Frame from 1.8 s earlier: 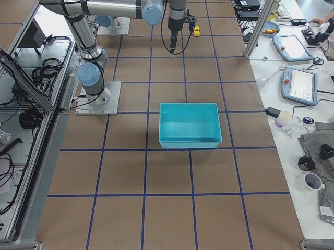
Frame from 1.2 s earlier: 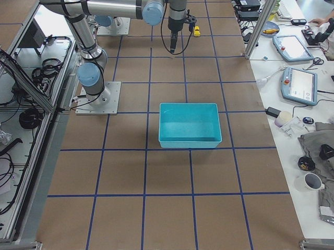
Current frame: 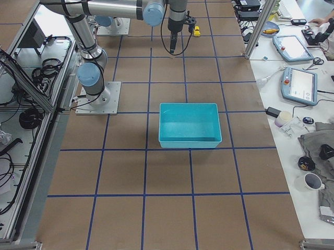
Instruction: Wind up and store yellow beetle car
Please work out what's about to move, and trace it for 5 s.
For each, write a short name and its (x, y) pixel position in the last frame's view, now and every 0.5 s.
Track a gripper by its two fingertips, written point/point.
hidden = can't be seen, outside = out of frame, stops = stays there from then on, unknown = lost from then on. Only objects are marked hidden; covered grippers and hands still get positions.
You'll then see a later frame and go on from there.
robot's left gripper: outside outside outside outside/(181, 1) (191, 6)/(188, 12) (200, 19)/(191, 23) (204, 28)/(193, 28) (202, 29)/(192, 29) (201, 30)/(191, 30) (199, 31)/(193, 30) (198, 31)/(194, 31)

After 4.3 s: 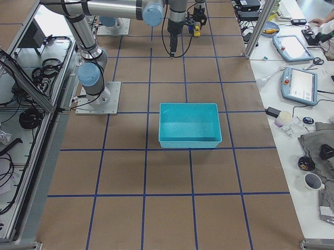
yellow beetle toy car: (197, 31) (197, 31) (197, 30) (197, 30) (197, 27) (197, 25) stops
robot's left gripper: (201, 30)/(191, 30) (198, 31)/(194, 31) (198, 32)/(194, 31) (198, 30)/(194, 30) (198, 27)/(194, 27) (198, 25)/(194, 25) stops
robot's right gripper: (172, 48)/(172, 57) (172, 48)/(172, 57) (172, 48)/(172, 57) (172, 48)/(172, 57) (173, 44)/(173, 54) (176, 34)/(177, 45) stops

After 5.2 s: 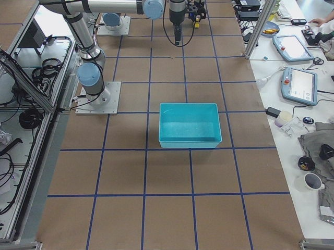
yellow beetle toy car: (197, 23) (197, 29) (198, 41) (201, 65) (203, 90) (204, 100) (204, 102) stops
robot's left gripper: (198, 24)/(194, 24) (201, 23)/(191, 22) (201, 22)/(191, 22) (201, 22)/(191, 22) (201, 22)/(191, 22) (202, 22)/(191, 22) (202, 17)/(192, 17) (198, 4)/(188, 6) outside outside outside
robot's right gripper: (176, 35)/(177, 45) (176, 35)/(177, 45) (175, 35)/(176, 46) (175, 36)/(176, 46) (176, 37)/(177, 47) (177, 41)/(180, 50) (182, 51)/(190, 59) (187, 73)/(198, 78) (193, 90)/(208, 90) (197, 99)/(211, 99) (199, 104)/(213, 104)

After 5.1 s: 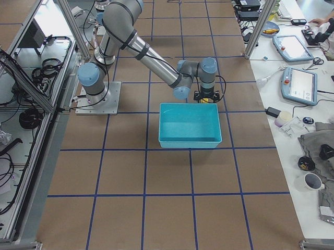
yellow beetle toy car: (205, 103) (204, 101) (204, 100) (201, 102) (198, 103) (195, 108) (191, 115) (187, 122) (185, 124) stops
robot's right gripper: (199, 104)/(213, 104) (201, 105)/(209, 105) (200, 100)/(207, 100) (201, 84)/(209, 85) (196, 94)/(204, 96) (190, 111)/(198, 113) (186, 120)/(194, 122) (182, 118)/(197, 122) (182, 99)/(197, 107) (188, 72)/(193, 85) (187, 55)/(185, 67)

